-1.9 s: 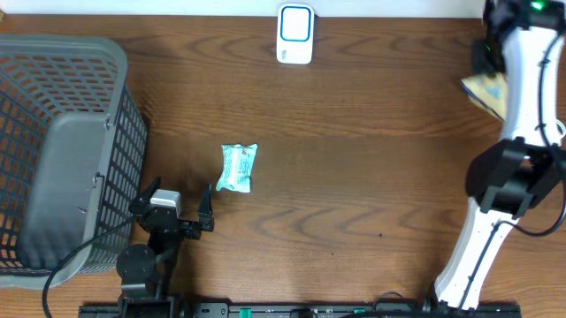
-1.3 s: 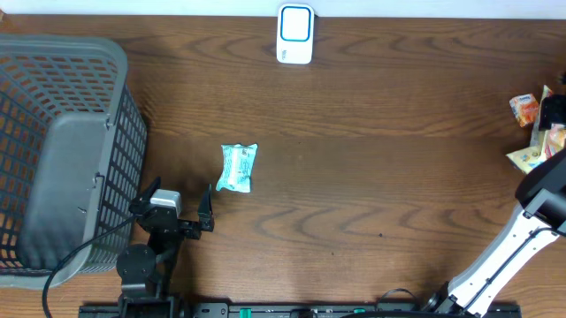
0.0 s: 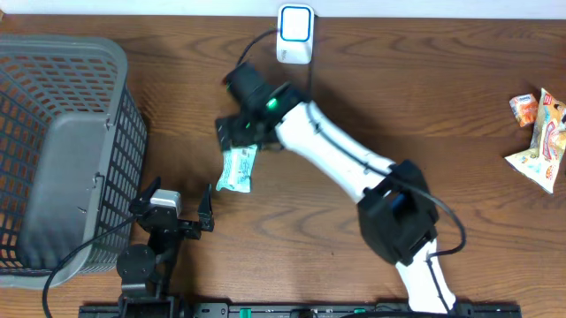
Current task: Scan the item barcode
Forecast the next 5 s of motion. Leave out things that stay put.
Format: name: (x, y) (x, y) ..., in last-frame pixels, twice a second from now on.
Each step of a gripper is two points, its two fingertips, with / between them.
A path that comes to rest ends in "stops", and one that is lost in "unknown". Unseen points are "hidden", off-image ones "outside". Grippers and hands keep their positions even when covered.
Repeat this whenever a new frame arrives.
teal wipes packet: (237, 168) (240, 171) (267, 157) (283, 155) (283, 155) (286, 155) (308, 153) (319, 168) (322, 170) stops
robot's right gripper: (222, 143)/(262, 136) (224, 178)/(257, 168) (293, 174)/(322, 157) (289, 136)/(329, 150) (277, 145)/(298, 166) (288, 156)/(290, 158) (315, 133)/(315, 133) (315, 172)/(334, 166) (315, 161)/(334, 153) (325, 159)/(347, 155) (321, 163)/(342, 158)

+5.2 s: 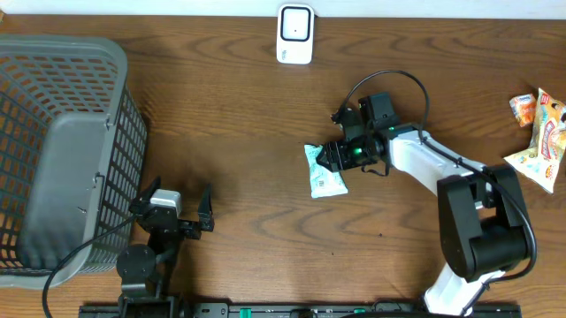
teal wipes packet: (325, 171) (327, 178) (332, 182) (348, 173) (336, 190) (319, 166) (303, 87) (303, 34) hidden (332, 8) (430, 30)
robot's right gripper: (318, 160)/(336, 156) (326, 164)/(328, 164) (331, 172)/(331, 172) (350, 163)/(350, 163) (332, 194)/(332, 194) (327, 141)/(327, 141) (295, 65)/(295, 65) (308, 11)/(308, 11) (290, 2)/(291, 2) outside (444, 16)/(444, 16)

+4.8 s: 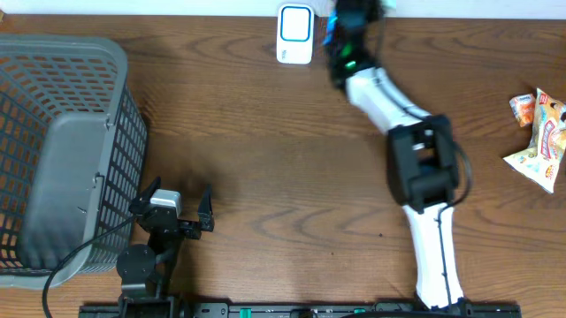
teal wipes packet: (376, 4) (491, 60) (518, 80) stops
robot's right gripper: outside (503, 55)/(503, 55) (488, 81)/(533, 77) (514, 31)/outside (551, 52)/outside (540, 120)/outside (480, 166)/(548, 175) (441, 168)/(491, 174) (426, 176)/(470, 183) stops

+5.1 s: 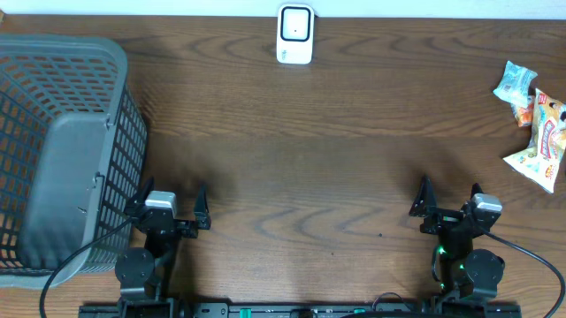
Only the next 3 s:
robot's left gripper: (156, 178)/(202, 183) (144, 182)/(191, 180) stops

